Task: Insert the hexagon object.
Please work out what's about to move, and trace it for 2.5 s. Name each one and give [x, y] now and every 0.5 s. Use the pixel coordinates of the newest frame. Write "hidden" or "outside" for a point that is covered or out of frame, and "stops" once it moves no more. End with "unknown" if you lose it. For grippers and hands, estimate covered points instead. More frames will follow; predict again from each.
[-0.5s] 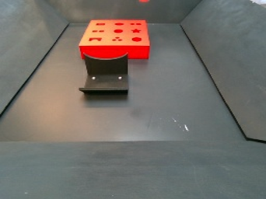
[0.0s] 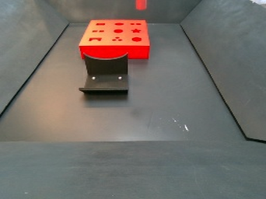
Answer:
red hexagon peg: [141, 4] [135, 8] [135, 12] [134, 16] [137, 19] [139, 20]

